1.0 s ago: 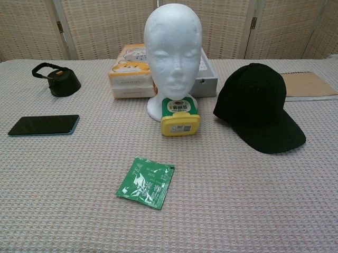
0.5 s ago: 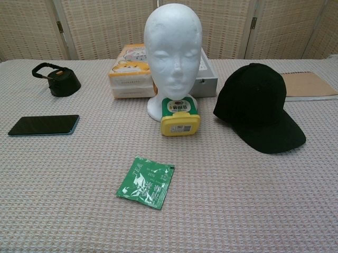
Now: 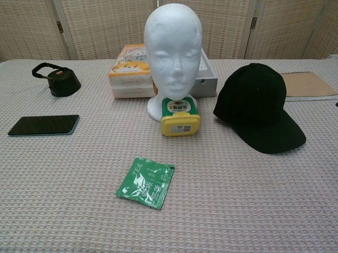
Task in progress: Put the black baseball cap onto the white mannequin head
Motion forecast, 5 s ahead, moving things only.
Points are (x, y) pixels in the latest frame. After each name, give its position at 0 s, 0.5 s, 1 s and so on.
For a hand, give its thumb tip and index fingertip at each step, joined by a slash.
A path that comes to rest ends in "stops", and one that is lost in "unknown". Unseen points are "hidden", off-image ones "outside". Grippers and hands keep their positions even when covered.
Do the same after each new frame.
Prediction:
black baseball cap: (258, 108) (258, 108) (258, 108) (258, 108) (258, 108) (257, 108) (255, 106) (253, 104) (249, 71) (255, 28) (247, 1)
right robot hand: outside (315, 159)/(273, 120) (308, 153)/(268, 125) (298, 149)/(266, 132) (290, 146)/(265, 134) (281, 142)/(261, 133) (279, 136)/(262, 128) (281, 132)/(271, 116) (263, 91)/(276, 80) (296, 47)/(299, 25) (279, 3)/(278, 0)

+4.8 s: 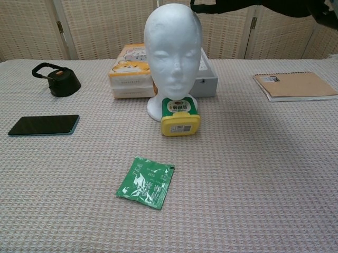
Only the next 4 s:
black baseball cap: (247, 1) hidden hidden (167, 3) (167, 15) (168, 22) (174, 36) (176, 42) (176, 42)
right robot hand: (297, 4)/(300, 0) (252, 2)/(246, 0) (212, 2)/(201, 0) (189, 12)/(178, 0) (186, 34)/(173, 20) (183, 51)/(168, 35) (190, 63)/(166, 33) (218, 75)/(187, 34) outside

